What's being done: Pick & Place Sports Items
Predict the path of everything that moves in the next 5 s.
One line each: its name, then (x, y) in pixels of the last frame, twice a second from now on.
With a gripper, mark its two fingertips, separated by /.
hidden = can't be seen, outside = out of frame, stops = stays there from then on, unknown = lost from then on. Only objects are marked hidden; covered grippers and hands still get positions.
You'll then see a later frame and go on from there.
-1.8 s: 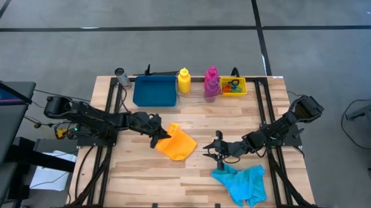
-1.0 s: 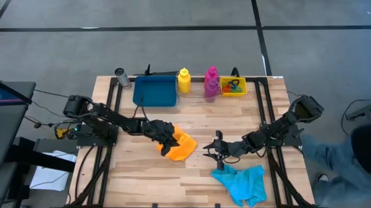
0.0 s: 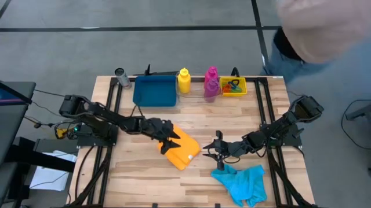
orange cloth: (179, 147) (179, 147) (180, 148) (187, 154) (186, 155) (169, 120) (160, 90) (163, 88) (160, 91) (155, 92) (154, 92)
robot's left gripper: (180, 138)/(181, 146) (164, 133)/(167, 139) (165, 139)/(169, 145) (173, 149)/(175, 153) (174, 153)/(174, 153) (162, 115)/(162, 115) (154, 82)/(154, 82) (161, 82)/(161, 82) (154, 87)/(154, 87) (143, 91)/(145, 93) (143, 94)/(149, 97)

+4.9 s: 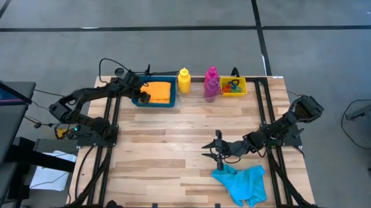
light blue cloth: (243, 183) (243, 183) (243, 183) (243, 183) (243, 183) (243, 183) (243, 183) (243, 183) (241, 182) (215, 170) (188, 155)
robot's left gripper: (143, 95)/(148, 97) (138, 85)/(145, 89) (161, 94)/(164, 98) (184, 133)/(181, 141) (190, 138)/(189, 145) (201, 147)/(200, 154) (212, 166)/(210, 173) (213, 173)/(211, 181) (210, 173)/(210, 173) (189, 160)/(189, 160) (159, 138)/(159, 139)
robot's right gripper: (202, 154)/(202, 149) (202, 154)/(202, 148) (202, 154)/(202, 148) (202, 153)/(202, 148) (200, 136)/(202, 131) (205, 139)/(206, 134) (208, 136)/(210, 131) (208, 137)/(210, 133) (208, 140)/(210, 135) stops

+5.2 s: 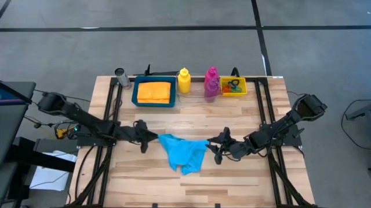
light blue cloth: (184, 152) (184, 152) (184, 152) (184, 152) (184, 152) (184, 152) (184, 152) (183, 152) (183, 151) (194, 147) (192, 147)
robot's left gripper: (158, 135)/(158, 137) (157, 134)/(158, 138) (159, 134)/(160, 138) (159, 134)/(160, 138) (159, 134)/(160, 138) (159, 134)/(160, 138) (159, 133)/(160, 137) (159, 133)/(160, 137) (159, 130)/(160, 134) (160, 143)/(160, 147) (169, 145)/(169, 150)
robot's right gripper: (205, 144)/(207, 140) (208, 162)/(208, 157) (208, 156)/(209, 150) (206, 151)/(208, 146) (206, 148)/(208, 143) (206, 145)/(208, 140) (203, 154)/(204, 149) (201, 148)/(202, 146) (203, 143)/(203, 143) (215, 136)/(215, 136) (203, 142)/(203, 142)

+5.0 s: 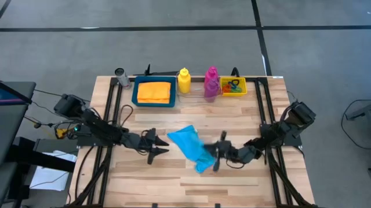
light blue cloth: (192, 147) (196, 145) (199, 144) (199, 144) (199, 144) (199, 143) (199, 143) (199, 143) (200, 146) (200, 151) (194, 147)
robot's left gripper: (169, 145)/(169, 150) (180, 152)/(181, 157) (190, 158)/(189, 163) (190, 153)/(189, 158) (189, 149)/(188, 154) (194, 147)/(193, 153) (194, 151)/(194, 157) (196, 151)/(195, 156) (196, 148)/(196, 154) (194, 150)/(194, 150) (183, 140)/(183, 140)
robot's right gripper: (203, 142)/(203, 142) (212, 131)/(212, 131) (210, 132)/(210, 132) (210, 132)/(210, 132) stops

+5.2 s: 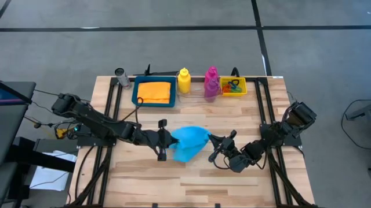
robot's left gripper: (179, 140)/(179, 141) (181, 132)/(181, 133) (179, 129)/(180, 129) (173, 118)/(174, 120) (169, 119)/(170, 122) (168, 129)/(168, 134) (175, 138)/(176, 149) (175, 136)/(177, 147) (175, 129)/(178, 139) (173, 130)/(177, 141) (175, 140)/(177, 150)

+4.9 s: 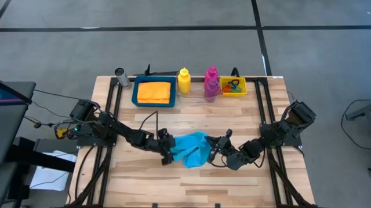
robot's left gripper: (175, 142)/(177, 152) (171, 128)/(176, 138) (169, 125)/(174, 135) (172, 137)/(175, 147) (172, 129)/(177, 139) (172, 128)/(177, 137) (175, 133)/(177, 144) (177, 135)/(178, 141) (177, 138)/(177, 138) (177, 141)/(177, 142) (176, 138)/(178, 145)

